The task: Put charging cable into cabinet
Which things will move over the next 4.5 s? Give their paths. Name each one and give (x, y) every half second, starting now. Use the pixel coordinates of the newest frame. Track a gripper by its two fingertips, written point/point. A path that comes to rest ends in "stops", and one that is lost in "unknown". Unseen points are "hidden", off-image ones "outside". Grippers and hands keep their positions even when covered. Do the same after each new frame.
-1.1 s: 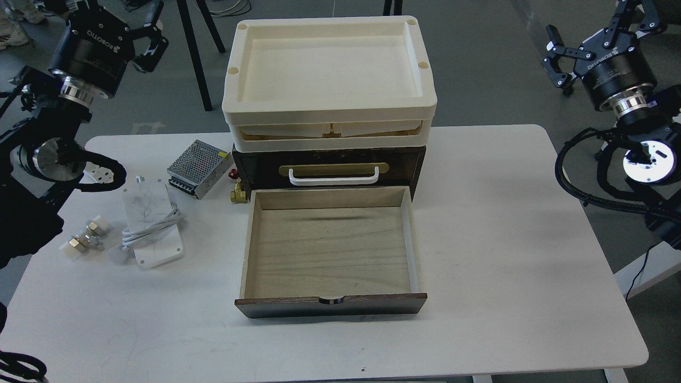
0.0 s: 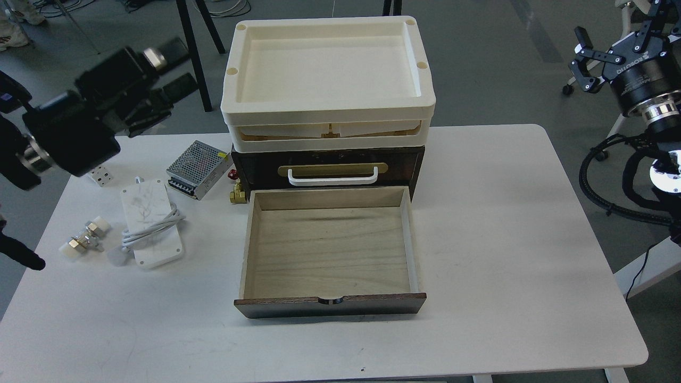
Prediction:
white power strip with coiled cable: (152, 223) (152, 223) (152, 223) (152, 223) (152, 217) (150, 205) (230, 237) (299, 250) (311, 248) (320, 250)
robot's left gripper: (190, 60)/(195, 88) (161, 224)/(133, 198) (172, 237)/(147, 213) (162, 230)/(152, 221) (155, 211)/(155, 211) (127, 183)/(127, 183) (235, 233)/(235, 233) (290, 229)/(290, 229) (310, 222)/(301, 216) (297, 216)/(278, 202)
robot's right gripper: outside/(582, 28) (656, 7)/(592, 46) (662, 15)/(598, 52) (666, 21)/(601, 58) (679, 28)/(613, 63) outside/(623, 71) outside/(635, 70) outside/(637, 74) stops

